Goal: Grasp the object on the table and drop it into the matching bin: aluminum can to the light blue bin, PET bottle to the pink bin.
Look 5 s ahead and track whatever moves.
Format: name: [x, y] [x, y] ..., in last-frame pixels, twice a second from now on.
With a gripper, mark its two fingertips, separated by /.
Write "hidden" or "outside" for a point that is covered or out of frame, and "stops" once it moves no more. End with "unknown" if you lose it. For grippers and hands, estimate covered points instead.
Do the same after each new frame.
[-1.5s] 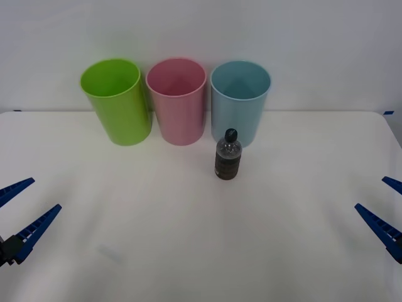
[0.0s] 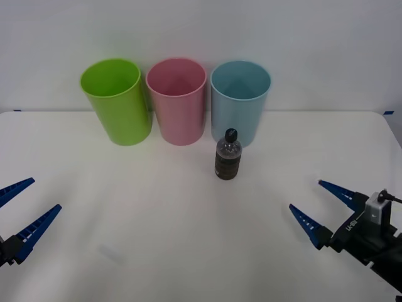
dark PET bottle with black cap: [228, 156] [228, 156] [228, 156] [228, 156] [228, 156] [227, 156] [227, 157] [239, 156] [254, 153] [275, 146] [279, 119]
robot's right gripper: [294, 204]/[321, 183] [264, 192]/[293, 173] [239, 182]/[270, 165] [220, 174]/[250, 158] [209, 163]/[239, 148] [205, 161]/[234, 146] [213, 156]/[225, 150] [220, 153]/[227, 149] [244, 153]/[252, 149] [262, 144]/[269, 140] [262, 118]/[270, 113]

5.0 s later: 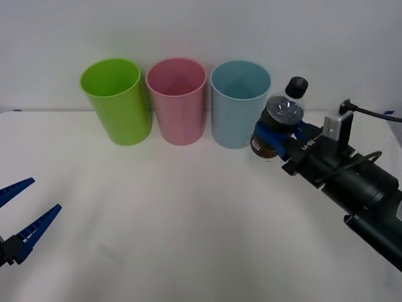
dark PET bottle with black cap: [279, 119] [248, 90] [217, 61] [188, 35] [183, 34] [178, 34] hidden hidden hidden hidden hidden
robot's right gripper: [262, 118]/[270, 113] [232, 85]/[239, 81] [195, 56]/[203, 52] [172, 33]/[180, 30] [167, 27]/[175, 25] [165, 34]/[173, 32] [150, 40]/[184, 30] [167, 51]/[201, 39] [201, 79]/[232, 62] [245, 116]/[274, 95] [281, 157]/[312, 131]

